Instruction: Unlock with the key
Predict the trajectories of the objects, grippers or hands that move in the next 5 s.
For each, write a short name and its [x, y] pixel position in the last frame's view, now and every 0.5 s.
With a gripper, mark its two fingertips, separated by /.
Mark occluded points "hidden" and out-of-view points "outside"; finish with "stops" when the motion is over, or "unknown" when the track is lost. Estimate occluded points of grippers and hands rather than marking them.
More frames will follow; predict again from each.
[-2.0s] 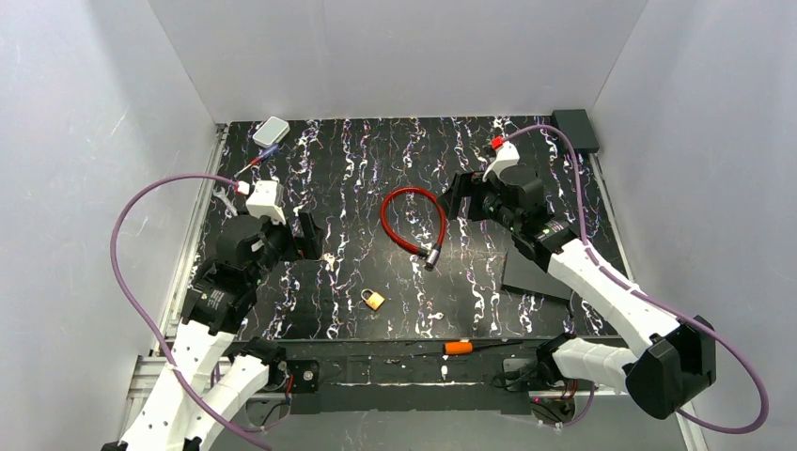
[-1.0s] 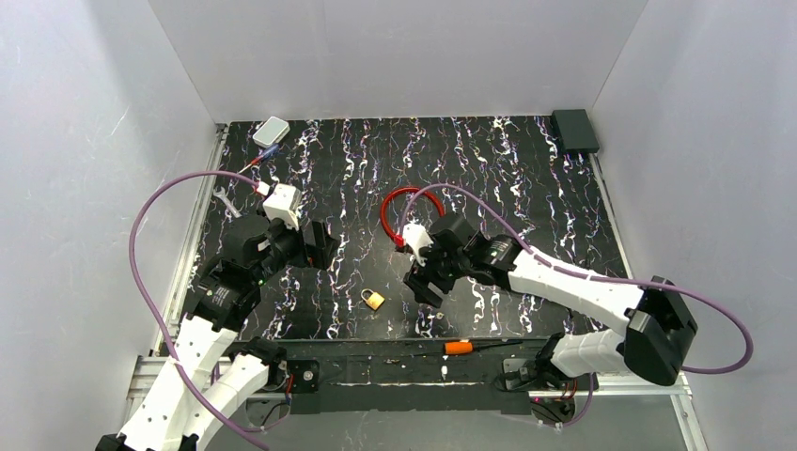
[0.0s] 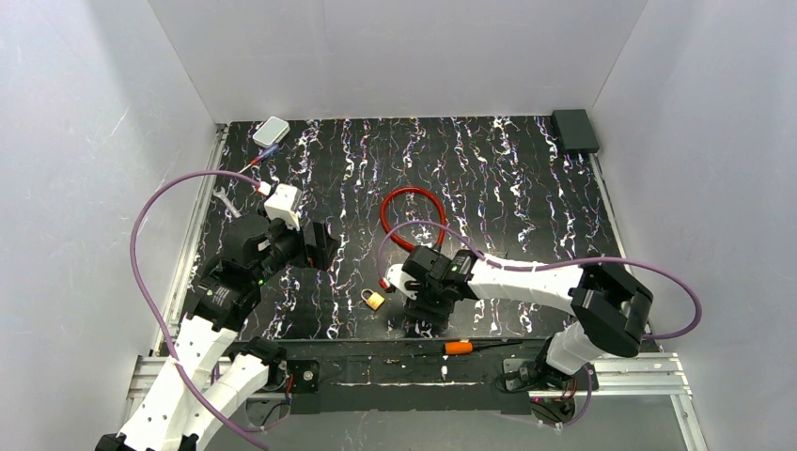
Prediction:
robot's left gripper: [307, 228]/[339, 241] [307, 228]/[339, 241] [307, 228]/[340, 241] [307, 228]/[339, 241] [307, 228]/[340, 241] [307, 228]/[340, 241] [313, 229]/[344, 244] [341, 246]/[358, 260] [359, 255]/[367, 262] [364, 259]/[368, 262] [366, 261]/[367, 261]
robot's right gripper: [433, 324]/[439, 301] [437, 324]/[439, 305] [440, 324]/[441, 308] [434, 321]/[435, 304] [440, 323]/[441, 305] [433, 313]/[433, 313] [425, 306]/[425, 306] [397, 280]/[397, 280] [377, 274]/[377, 274] [372, 275]/[372, 275] [370, 274]/[370, 274]

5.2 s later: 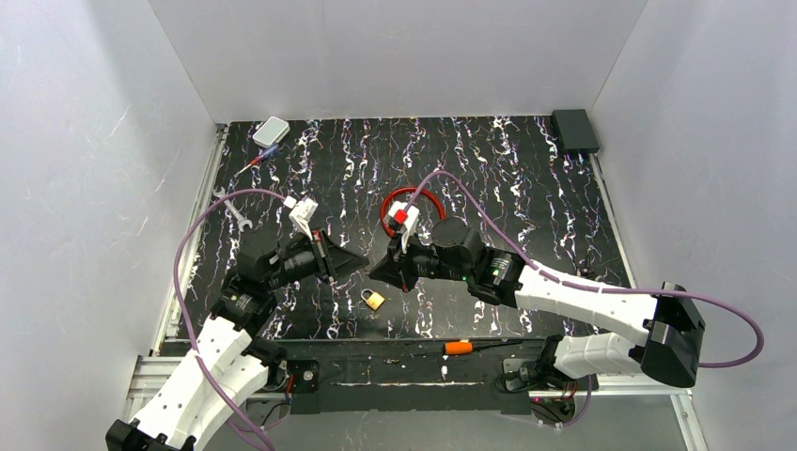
small silver key: [367, 270] [369, 262] [362, 250] [360, 249] [359, 250] [357, 252] [378, 251] [401, 249] hidden hidden [448, 254]
robot's left gripper: [367, 261]/[367, 261] [365, 256]/[365, 256] [361, 244]/[361, 244] [361, 242]/[361, 242] [358, 240]/[358, 240] [357, 238]/[357, 238] [339, 245]/[357, 251] [332, 274]/[353, 268] [350, 303]/[374, 292] [366, 304]/[386, 292] [365, 306]/[382, 294]
robot's right gripper: [370, 273]/[370, 273] [370, 279]/[382, 257] [368, 260]/[374, 244] [360, 257]/[363, 245] [359, 254]/[360, 249] [357, 249]/[357, 249] [374, 252]/[374, 252] [423, 246]/[423, 246] [437, 252]/[437, 252] [444, 255]/[444, 255] [450, 256]/[450, 256]

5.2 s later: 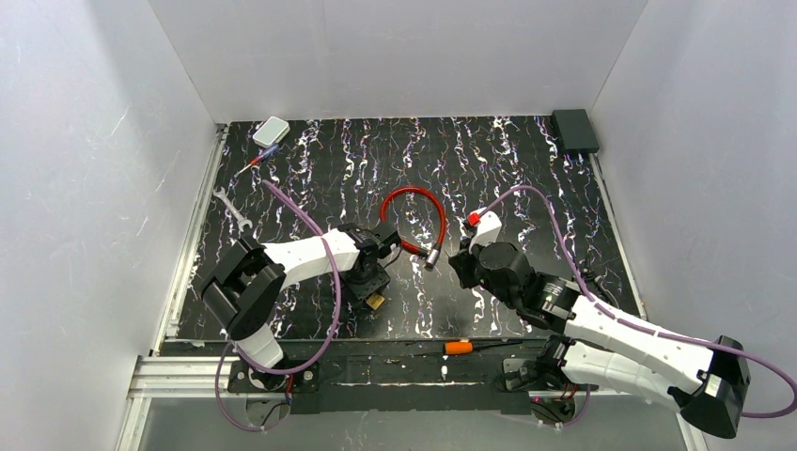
brass padlock: [372, 299] [375, 298] [379, 296] [372, 272] stops
small silver key: [448, 254] [444, 258] [440, 263] [416, 272] [391, 281] [379, 289] [381, 285] [382, 283] [380, 285] [379, 283] [376, 280]
robot's left gripper: [365, 305]/[381, 295] [372, 304]/[381, 298] [380, 300]/[389, 293] [371, 274]/[377, 265] [368, 265]/[372, 257] [369, 271]/[373, 263] stops
robot's right gripper: [451, 258]/[451, 258] [452, 258]/[452, 258] [449, 261]/[449, 261] [419, 273]/[419, 273] [393, 284]/[393, 284] [381, 289]/[381, 289] [384, 283]/[384, 283] stops

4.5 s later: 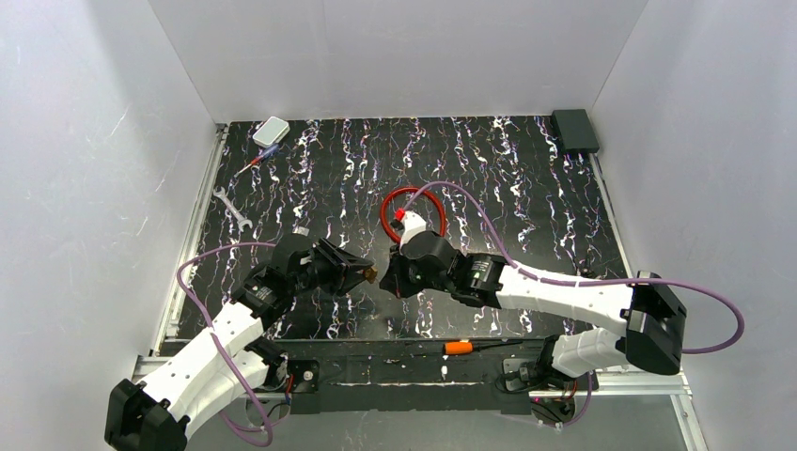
small silver key: [379, 283] [376, 280] [372, 276] [371, 275] [370, 273] hidden hidden [374, 270] stops
robot's right gripper: [382, 283]/[382, 283] [380, 281]/[380, 281] [375, 278]/[375, 278] [374, 277]/[374, 277] [373, 273]/[373, 273] [372, 268]/[372, 268] [364, 271]/[383, 263] [371, 276]/[382, 271] [371, 276]/[379, 272] [370, 273]/[376, 271] [372, 271]/[373, 271]

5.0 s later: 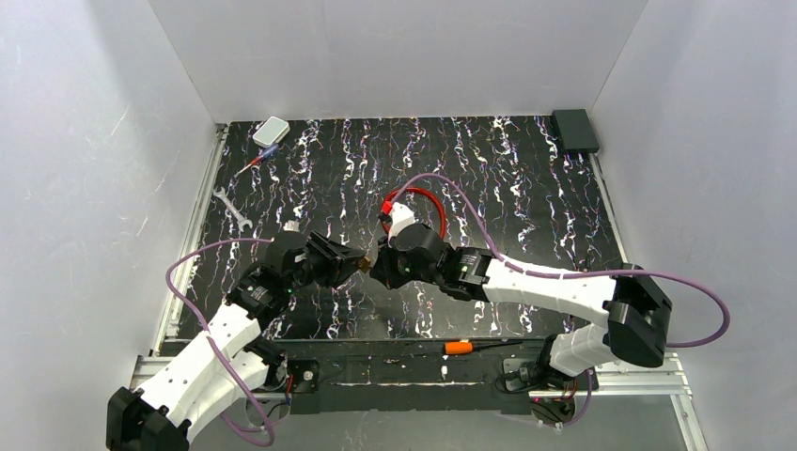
brass padlock: [361, 264] [360, 259] [359, 261] [359, 263] [359, 264] [359, 264] [358, 265] [356, 263] [355, 255] [354, 248] [350, 238]
robot's left gripper: [361, 264]/[365, 255] [359, 259]/[363, 251] [356, 256]/[360, 247] [359, 263]/[363, 255] [359, 263]/[363, 255] [359, 263]/[363, 255] [357, 265]/[361, 257] [354, 261]/[358, 253] [354, 256]/[357, 249] [352, 247]/[355, 240] [347, 238]/[350, 232]
robot's right gripper: [372, 271]/[373, 271] [368, 268]/[368, 268] [366, 262]/[368, 261] [360, 267]/[373, 259] [366, 267]/[373, 263] [367, 268]/[370, 266] [366, 267]/[366, 267] [364, 262]/[364, 262] [364, 257]/[364, 257] [362, 248]/[362, 248] [358, 240]/[358, 240]

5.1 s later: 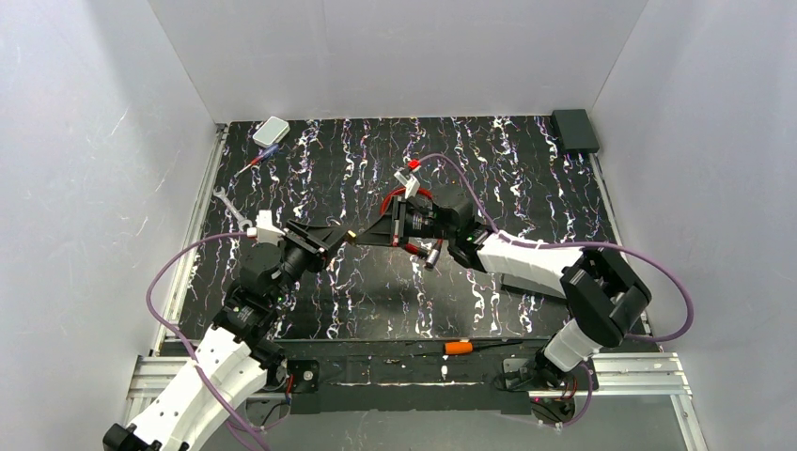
brass padlock: [349, 235] [350, 233] [359, 239] [357, 240] [357, 239] [357, 238] [355, 248] [355, 254] [351, 260] stops
robot's left gripper: [346, 236]/[348, 230] [347, 232]/[349, 226] [357, 238]/[358, 231] [356, 239]/[357, 233] [355, 240]/[356, 234] [355, 241]/[356, 235] [346, 249]/[347, 236] [344, 248]/[346, 241] [345, 248]/[347, 244] [344, 258]/[347, 253] [343, 262]/[346, 255]
robot's right gripper: [356, 239]/[356, 239] [354, 237]/[360, 235] [365, 256]/[377, 241] [354, 255]/[371, 238] [355, 244]/[369, 232] [356, 241]/[360, 237] [357, 255]/[360, 251] [357, 260]/[361, 257] [353, 264]/[356, 261] [354, 271]/[357, 267] [355, 272]/[358, 268]

